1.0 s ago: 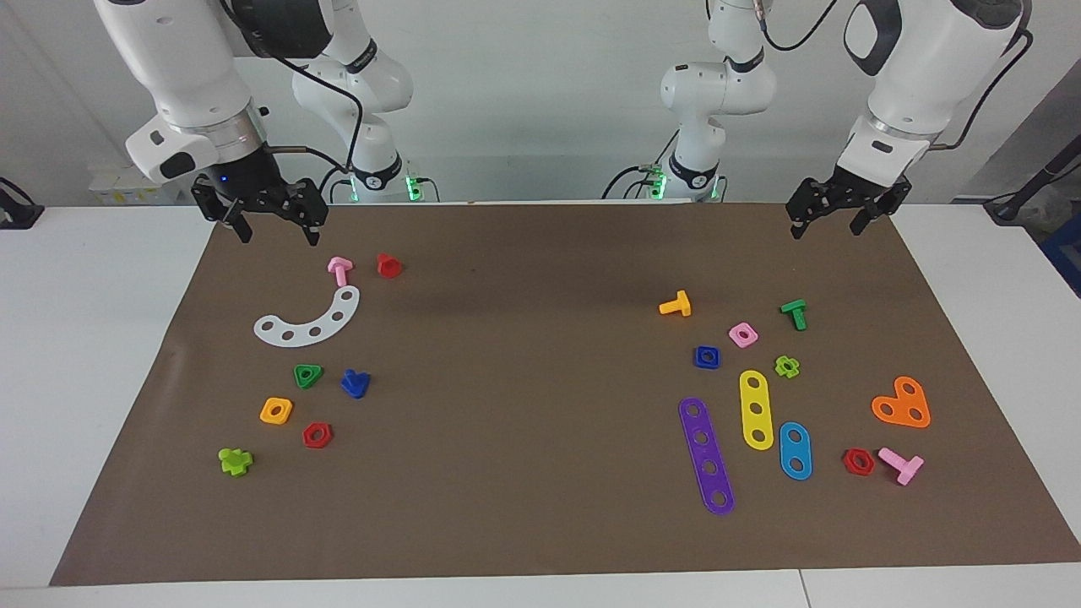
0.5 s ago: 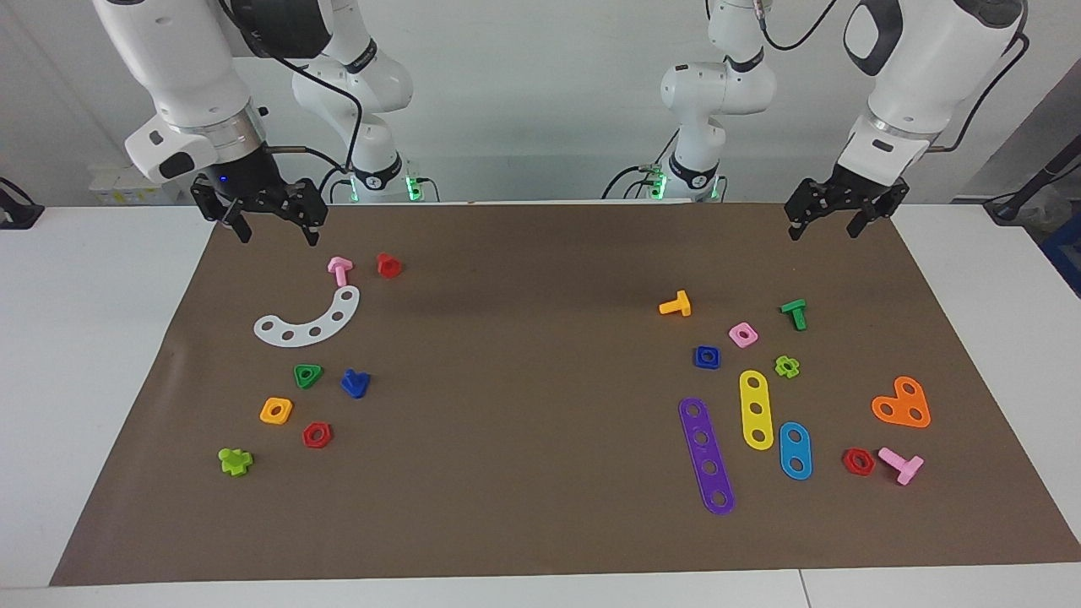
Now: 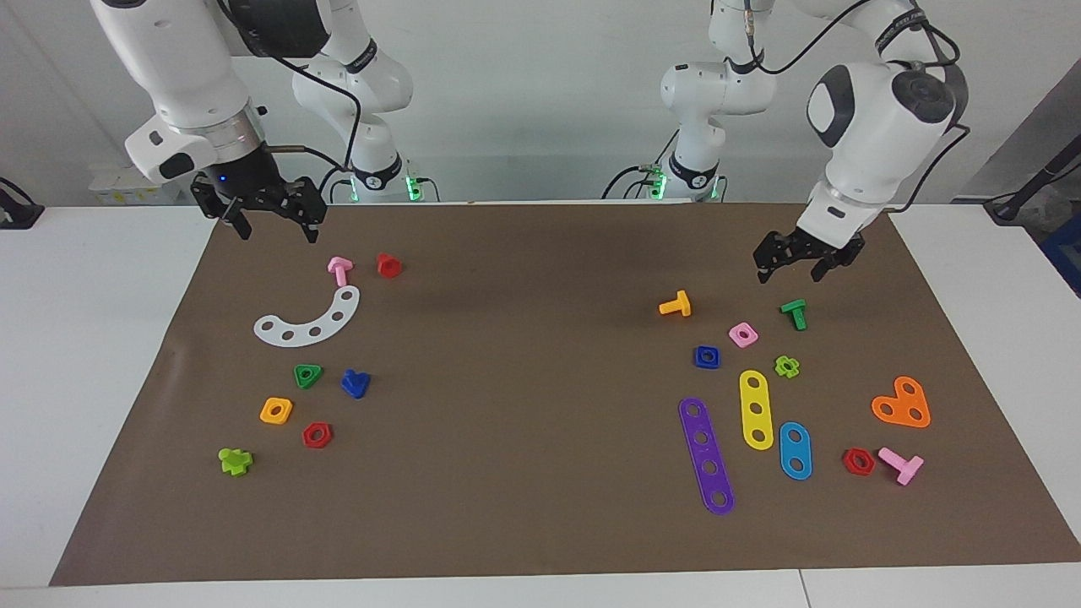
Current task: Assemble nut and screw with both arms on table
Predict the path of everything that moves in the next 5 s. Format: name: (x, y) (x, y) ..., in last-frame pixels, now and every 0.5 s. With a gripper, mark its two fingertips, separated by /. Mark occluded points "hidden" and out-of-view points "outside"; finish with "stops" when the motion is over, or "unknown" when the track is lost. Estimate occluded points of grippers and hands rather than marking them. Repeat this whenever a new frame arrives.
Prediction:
blue screw: (355, 383) (355, 383) (355, 383) (355, 383) (355, 383) (355, 383) (356, 384) (358, 385) (379, 384) (452, 369) (521, 357)
blue square nut: (706, 356) (706, 356) (706, 356) (706, 356) (704, 357) (718, 351) (743, 334) (755, 323) (757, 321) (754, 321) (747, 322)
robot's left gripper: (737, 298)/(784, 297) (696, 322)/(739, 322) (681, 343)/(720, 344) (684, 352)/(722, 355) (691, 355)/(716, 357) (706, 347)/(729, 349) (744, 317)/(770, 317) (744, 315)/(770, 315) (744, 315)/(771, 315) (741, 315)/(767, 314) (735, 315)/(761, 314)
robot's right gripper: (249, 235)/(309, 239) (254, 265)/(311, 268) (281, 334)/(332, 336) (308, 374)/(354, 375) (328, 386)/(369, 386) (338, 389)/(374, 389) (339, 386)/(372, 386) (350, 384)/(361, 384) (366, 383)/(376, 384) (469, 360)/(479, 361) (514, 356)/(523, 358)

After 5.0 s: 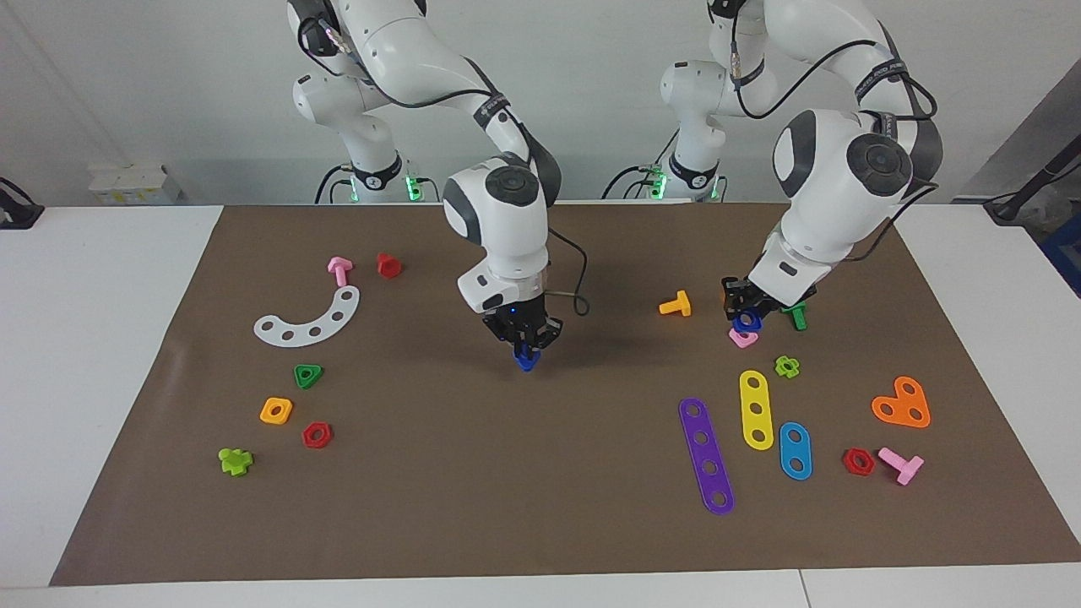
blue square nut: (747, 323) (725, 326) (673, 339) (610, 351) (565, 351) (550, 349) stops
robot's left gripper: (734, 316)/(759, 314) (699, 322)/(723, 320) (661, 334)/(685, 332) (591, 349)/(613, 346) (546, 349)/(568, 347) (534, 342)/(556, 341) (533, 340)/(556, 338) (529, 341)/(551, 340) (531, 354)/(576, 351) (673, 344)/(721, 336) (818, 276)/(871, 263)
robot's right gripper: (517, 356)/(526, 358) (540, 349)/(549, 352) (529, 347)/(553, 353) (480, 330)/(528, 342) (377, 296)/(428, 307) (270, 253)/(326, 261) (245, 238)/(304, 244) stops

